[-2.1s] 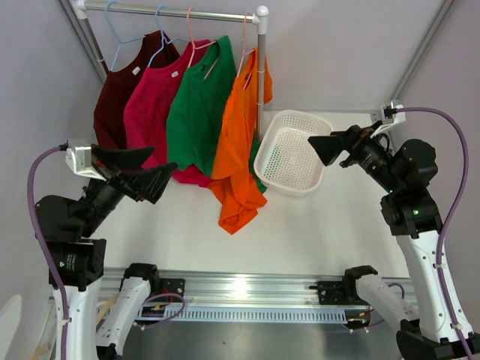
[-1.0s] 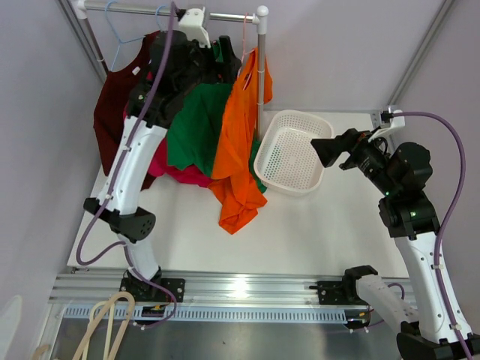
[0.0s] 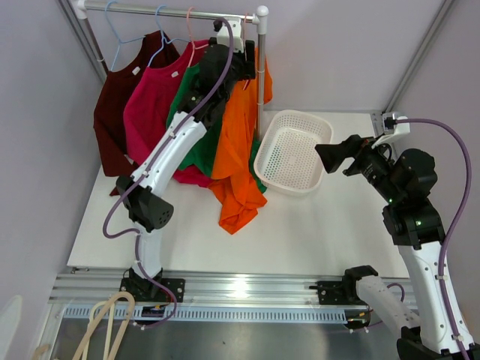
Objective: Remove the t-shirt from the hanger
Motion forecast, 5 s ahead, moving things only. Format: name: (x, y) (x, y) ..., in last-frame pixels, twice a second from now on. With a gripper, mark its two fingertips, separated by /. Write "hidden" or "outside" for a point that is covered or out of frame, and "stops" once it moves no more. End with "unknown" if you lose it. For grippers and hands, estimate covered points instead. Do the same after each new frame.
orange t-shirt: (239, 148) (239, 148) (239, 148) (241, 144) (233, 138) (232, 142) (228, 150) (227, 150) (227, 150) (229, 150) (233, 154)
pink wire hanger: (245, 69) (245, 69) (245, 69) (245, 64) (226, 64) (219, 77) (212, 87) (215, 90) (217, 92) (219, 90) (215, 85)
pink wire hanger: (198, 62) (198, 62) (198, 62) (198, 62) (199, 62) (198, 62) (187, 62) stops
robot's left gripper: (233, 55)/(253, 57) (233, 47)/(249, 48) (243, 51)/(249, 52) (245, 47)/(245, 47) (226, 45)/(226, 45) (216, 59)/(216, 59) (199, 68)/(199, 68) (202, 77)/(202, 77) (206, 79)/(206, 79) (207, 75)/(207, 75) (208, 69)/(208, 69)
robot's right gripper: (318, 145)/(342, 141) (318, 145)/(343, 142) (318, 146)/(342, 143) (317, 147)/(342, 144) (317, 147)/(342, 144) (307, 152)/(330, 147) (267, 173)/(281, 157) (254, 177)/(268, 156) (250, 176)/(266, 155) (247, 172)/(247, 172) (260, 172)/(260, 172)

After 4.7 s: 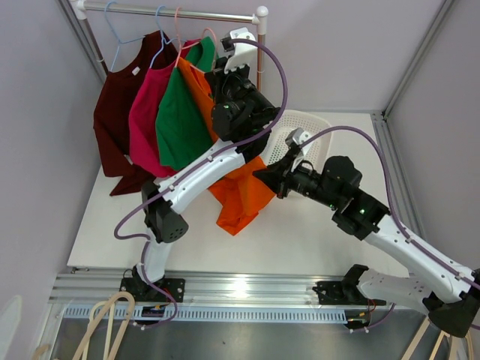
orange t-shirt: (229, 150) (235, 157) (241, 165) (233, 163) (230, 166) (239, 170) (259, 151) (286, 115) (292, 111) (283, 141) (283, 147)
pink wire hanger: (218, 88) (212, 82) (210, 82) (212, 81) (212, 84) (181, 141) (135, 192) (138, 202) (150, 195) (162, 179) (185, 137)
robot's left gripper: (207, 73)/(207, 73) (211, 56)/(211, 56) (201, 64)/(201, 64) (203, 58)/(203, 58) (203, 57)/(203, 57) (188, 97)/(188, 97) (136, 159)/(136, 159) (149, 176)/(149, 176) (158, 166)/(158, 166) (167, 152)/(167, 152) (187, 103)/(187, 103)
robot's right gripper: (254, 171)/(254, 171) (263, 177)/(263, 177) (270, 200)/(270, 200) (259, 219)/(259, 219) (241, 225)/(241, 225) (255, 174)/(255, 174) (278, 81)/(278, 81) outside outside (298, 117)/(298, 117) (288, 152)/(309, 158)

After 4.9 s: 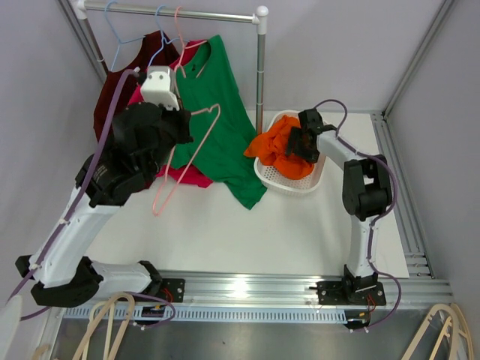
pink wire hanger: (184, 141) (193, 111) (225, 84) (222, 65) (229, 66) (239, 70) (244, 72) stops
robot's left gripper: (188, 112)/(188, 112) (191, 81)/(191, 81) (237, 52)/(237, 52) (219, 37)/(219, 37) (233, 43)/(233, 43) (241, 46)/(242, 47) (232, 38)/(244, 39) (172, 16)/(184, 16) (180, 38)/(191, 38) (191, 47)/(195, 48) (193, 46)/(193, 46)
robot's right gripper: (289, 156)/(306, 161) (306, 100)/(331, 109) (323, 98)/(350, 108) (329, 97)/(358, 107) (330, 98)/(359, 107) (329, 103)/(357, 111) (328, 105)/(356, 113) (324, 106)/(351, 113) stops

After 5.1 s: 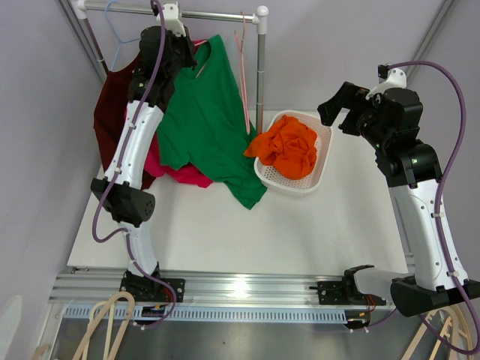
green t-shirt: (209, 124) (209, 124) (209, 124) (209, 124) (209, 124) (213, 124) (217, 123) (217, 120) (211, 123) (211, 143) (219, 161)
pink wire hanger: (189, 62) (189, 62) (189, 62) (189, 62) (189, 62) (194, 62) (204, 59) (201, 54) (184, 56) (169, 81) (202, 105)
robot's left gripper: (194, 45)/(194, 45) (181, 35)/(195, 35) (167, 32)/(187, 31) (172, 41)/(196, 37) (180, 43)/(193, 41) (188, 44)/(188, 44) (200, 40)/(200, 40) (195, 28)/(195, 28) (183, 31)/(183, 31) (165, 67)/(165, 67) (192, 89)/(192, 89)
robot's right gripper: (321, 106)/(349, 113) (320, 108)/(347, 115) (320, 109)/(347, 116) (323, 108)/(351, 115) (323, 108)/(352, 115) (323, 110)/(351, 116) (321, 111)/(349, 117) (320, 112)/(348, 118) (319, 117)/(346, 122) (283, 150)/(307, 138) (232, 200)/(249, 174)

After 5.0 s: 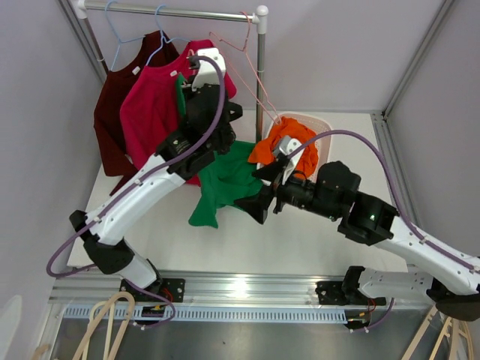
green t-shirt: (218, 161) (225, 163) (225, 159) (227, 158) (231, 165) (238, 180) (249, 178) (273, 142) (302, 128) (323, 84) (312, 119)
pink wire hanger: (202, 105) (211, 101) (214, 96) (205, 88) (210, 82) (207, 121) (166, 161) (168, 165) (169, 156) (187, 115) (191, 81)
robot's left gripper: (190, 89)/(190, 89) (200, 84)/(200, 84) (202, 79)/(202, 79) (194, 66)/(194, 66) (197, 55)/(197, 55) (214, 80)/(214, 80) (179, 127)/(179, 127) (171, 131)/(171, 131) (168, 130)/(168, 130) (186, 83)/(186, 83) (191, 40)/(191, 40)
robot's right gripper: (234, 199)/(252, 173) (213, 193)/(235, 171) (208, 189)/(221, 177) (227, 196)/(227, 196) (234, 230)/(234, 230) (243, 219)/(243, 219) (256, 160)/(256, 160) (286, 56)/(286, 56) outside outside (316, 66)/(316, 66)

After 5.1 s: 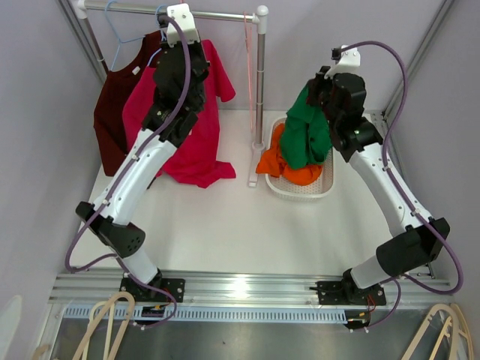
green t-shirt: (308, 130) (302, 147) (305, 153) stops
pink wire hanger: (191, 75) (206, 65) (213, 61) (215, 58) (220, 59) (231, 67) (233, 71) (231, 72) (240, 73) (238, 73) (243, 72)
robot's left gripper: (188, 36)/(188, 36) (202, 31)/(202, 31) (209, 35)/(209, 35) (212, 32)/(212, 32) (215, 28)/(215, 28) (233, 35)/(233, 35) (231, 36)/(241, 38) (202, 31)/(216, 33) (144, 27)/(173, 29) (159, 43)/(184, 47) (153, 28)/(178, 30)
robot's right gripper: (311, 81)/(311, 81) (295, 144)/(295, 144) (296, 167)/(296, 167) (290, 151)/(313, 154) (301, 124)/(327, 129) (306, 118)/(334, 122) (304, 119)/(331, 123) (300, 120)/(327, 124) (297, 123)/(323, 127) (296, 120)/(321, 123) (294, 119)/(319, 122)

